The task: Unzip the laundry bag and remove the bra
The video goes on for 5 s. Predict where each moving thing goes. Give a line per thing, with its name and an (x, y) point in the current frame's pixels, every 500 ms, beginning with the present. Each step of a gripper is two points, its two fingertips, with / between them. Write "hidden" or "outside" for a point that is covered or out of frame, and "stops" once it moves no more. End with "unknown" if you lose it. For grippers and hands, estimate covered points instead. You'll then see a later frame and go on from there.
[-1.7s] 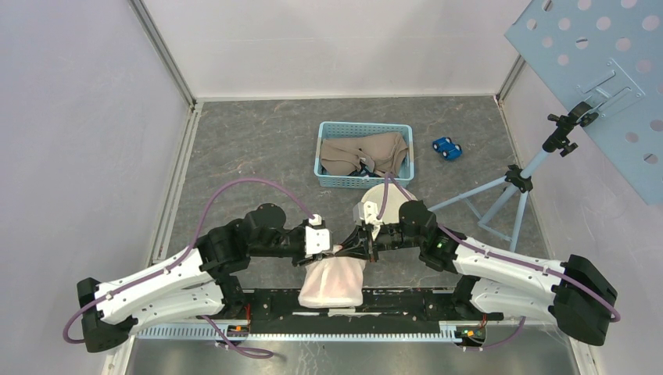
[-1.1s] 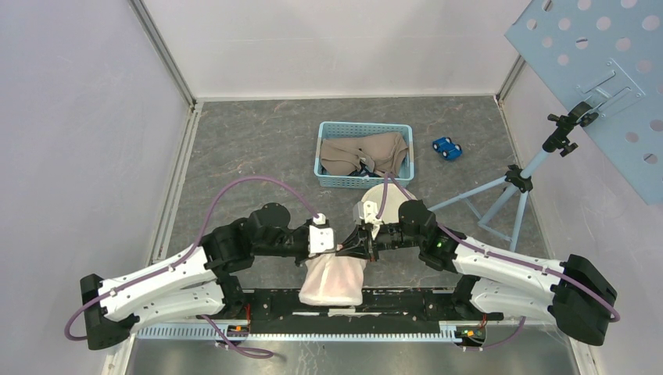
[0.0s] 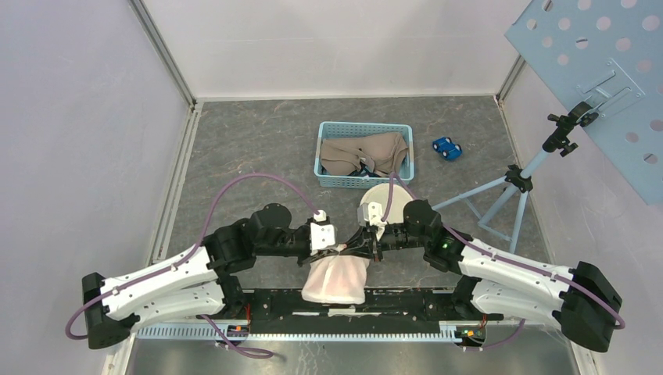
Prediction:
robot's right gripper: (338, 252)/(338, 252) (340, 257)/(339, 246) (348, 244)/(351, 222) (348, 236)/(350, 230) (345, 235)/(346, 232) stops

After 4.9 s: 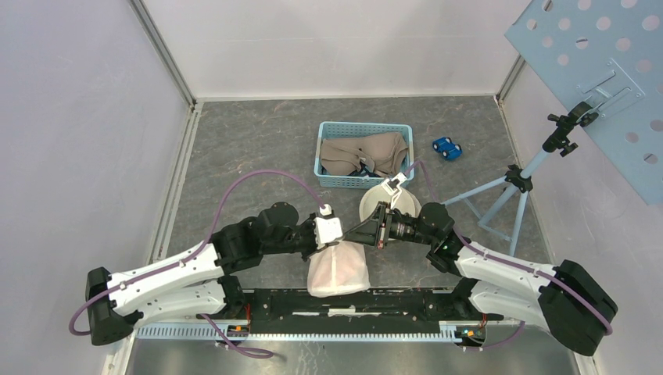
pink and white mesh laundry bag: (338, 269) (335, 256) (332, 250) (331, 255) (330, 253) (336, 248) (341, 251) (344, 259) (344, 249) (343, 254) (340, 258)
robot's left gripper: (339, 241)/(339, 241) (333, 232)/(333, 232) (324, 222)/(326, 228) (331, 213)/(341, 231) (333, 224)/(334, 224) (326, 221)/(327, 223) (338, 227)/(343, 238) (335, 230)/(335, 230) (328, 221)/(328, 221) (332, 221)/(338, 235) (331, 220)/(337, 237)
robot's right gripper: (343, 237)/(343, 237) (348, 224)/(348, 224) (343, 216)/(343, 216) (343, 219)/(343, 219) (345, 218)/(345, 218) (353, 207)/(353, 207) (349, 223)/(349, 223) (353, 216)/(353, 216) (353, 207)/(353, 207) (348, 225)/(348, 225) (346, 224)/(346, 224)

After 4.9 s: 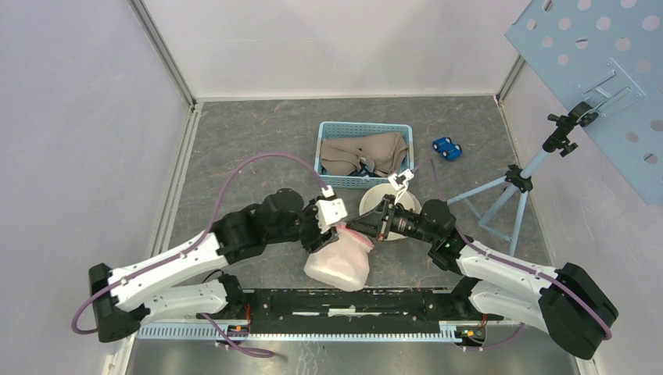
pink and white mesh laundry bag: (340, 258) (338, 260) (341, 259) (345, 258) (345, 230) (336, 255) (336, 251) (337, 246) (341, 243) (347, 245) (344, 234)
robot's left gripper: (333, 222)/(339, 238) (333, 228)/(335, 240) (329, 220)/(332, 232) (334, 227)/(334, 227) (328, 205)/(328, 205) (321, 220)/(325, 231) (327, 219)/(332, 232) (323, 219)/(323, 219) (325, 216)/(330, 226) (337, 216)/(338, 217) (325, 210)/(328, 215)
robot's right gripper: (347, 224)/(347, 224) (340, 226)/(340, 226) (340, 226)/(340, 226) (340, 223)/(340, 223) (349, 194)/(349, 194) (346, 219)/(346, 219) (342, 219)/(342, 219) (346, 204)/(346, 204) (345, 206)/(345, 206) (344, 207)/(344, 207) (350, 196)/(350, 196)

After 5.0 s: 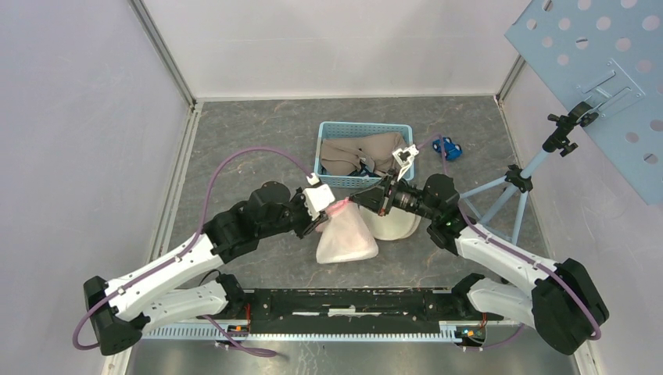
robot's left gripper: (324, 209)/(328, 217) (335, 206)/(340, 217) (337, 214)/(337, 214) (328, 214)/(332, 221) (342, 206)/(348, 216) (336, 209)/(336, 209) (329, 204)/(337, 216) (341, 214)/(341, 214) (328, 212)/(332, 220) (337, 206)/(344, 219) (329, 208)/(329, 208)

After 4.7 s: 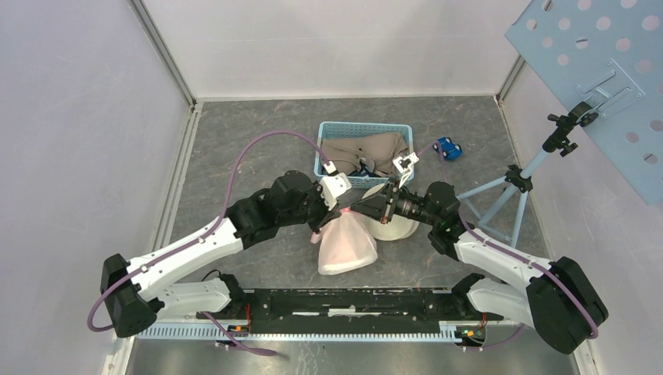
pink and white mesh laundry bag: (345, 242) (340, 233) (343, 232) (342, 234) (345, 236) (337, 221) (331, 233) (338, 251) (342, 249) (338, 245) (327, 238)
robot's left gripper: (340, 213)/(340, 213) (320, 207)/(326, 216) (327, 209)/(335, 221) (327, 212)/(327, 212) (327, 215)/(327, 215) (317, 203)/(317, 203) (312, 214)/(312, 214) (338, 238)/(339, 247) (328, 225)/(333, 241) (313, 213)/(324, 233) (285, 192)/(305, 206)
robot's right gripper: (352, 205)/(352, 205) (348, 194)/(348, 194) (343, 205)/(343, 205) (353, 196)/(353, 196) (352, 199)/(352, 199) (338, 185)/(338, 185) (328, 199)/(328, 199) (349, 219)/(349, 219) (361, 231)/(361, 231) (337, 218)/(337, 218) (334, 212)/(344, 199)

